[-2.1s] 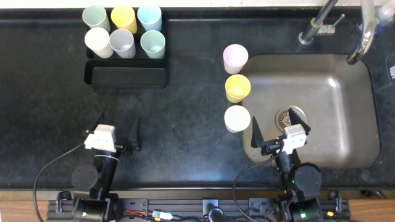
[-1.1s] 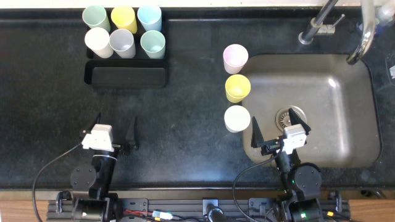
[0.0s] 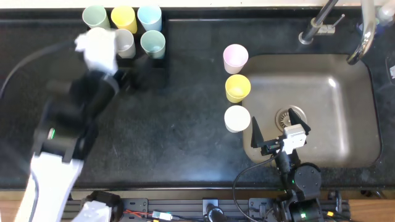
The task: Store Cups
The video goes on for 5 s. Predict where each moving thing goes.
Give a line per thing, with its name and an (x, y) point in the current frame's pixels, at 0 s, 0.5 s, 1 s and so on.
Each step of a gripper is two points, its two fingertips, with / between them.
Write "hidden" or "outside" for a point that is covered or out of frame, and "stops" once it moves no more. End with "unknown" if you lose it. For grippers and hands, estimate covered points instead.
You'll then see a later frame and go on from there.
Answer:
pink cup: (235, 59) (235, 59) (235, 59) (235, 59) (171, 37) (107, 16) (79, 58) (93, 64) (95, 66) (93, 67) (91, 67)
robot's left gripper: (115, 42)/(152, 50) (188, 42)/(222, 43) (207, 53)/(236, 51) (214, 55)/(238, 52) (227, 53)/(227, 53) (135, 7)/(135, 7) (74, 71)/(74, 70) (89, 74)/(89, 74) (91, 76)/(91, 76) (87, 79)/(87, 79) (87, 77)/(87, 76)

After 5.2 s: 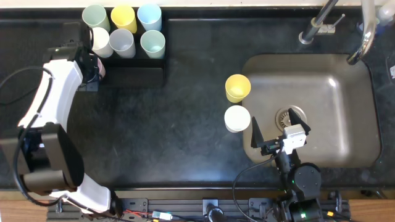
yellow cup: (238, 88) (238, 88) (238, 88) (238, 88) (238, 88) (227, 81) (136, 54) (116, 55) (118, 63) (117, 65) (119, 68)
robot's left gripper: (88, 77)/(88, 77) (90, 84)/(90, 66) (170, 35)/(198, 29) (206, 77)/(230, 79) (215, 79)/(233, 79) (222, 79)/(222, 79) (113, 51)/(113, 50) (112, 68)/(112, 68) (116, 71)/(116, 71) (115, 74)/(115, 73) (112, 78)/(113, 60)

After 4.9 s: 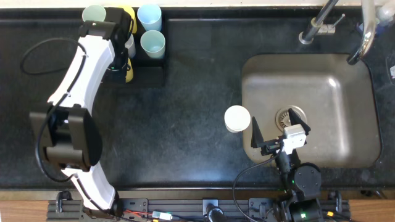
robot's left gripper: (115, 80)/(115, 66) outside (52, 74)/(93, 70) (89, 104)/(125, 108) (102, 111)/(134, 115) stops
robot's right gripper: (256, 118)/(291, 110) (256, 118)/(290, 110) (256, 118)/(290, 110) (256, 118)/(290, 110) (256, 118)/(290, 110) (256, 118)/(291, 110) (256, 118)/(291, 110) (260, 106)/(298, 97) (245, 119)/(276, 112) (241, 120)/(267, 116) (249, 113)/(255, 111)

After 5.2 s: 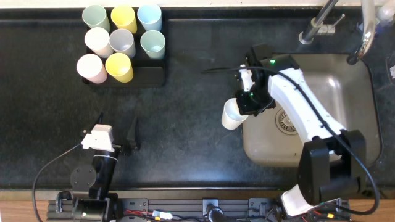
white cup: (235, 113) (201, 52) (156, 62) (154, 67) (149, 68) (150, 73) (154, 68) stops
robot's right gripper: (247, 112)/(247, 112) (215, 52)/(215, 52) (171, 60)/(171, 60) (168, 66)/(169, 66) (164, 67)/(164, 66) (165, 71)/(165, 71) (169, 69)/(169, 68) (171, 65)/(174, 65) (163, 66)/(183, 61) (239, 37)/(279, 33) (270, 82)/(309, 82)

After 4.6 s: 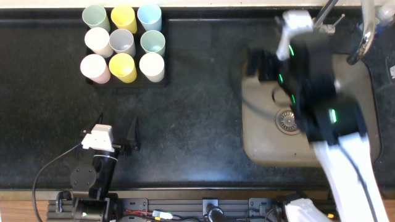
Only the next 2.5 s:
robot's right gripper: (252, 50)/(292, 47) (275, 87)/(314, 88) (272, 106)/(309, 105) (270, 112)/(306, 111) stops

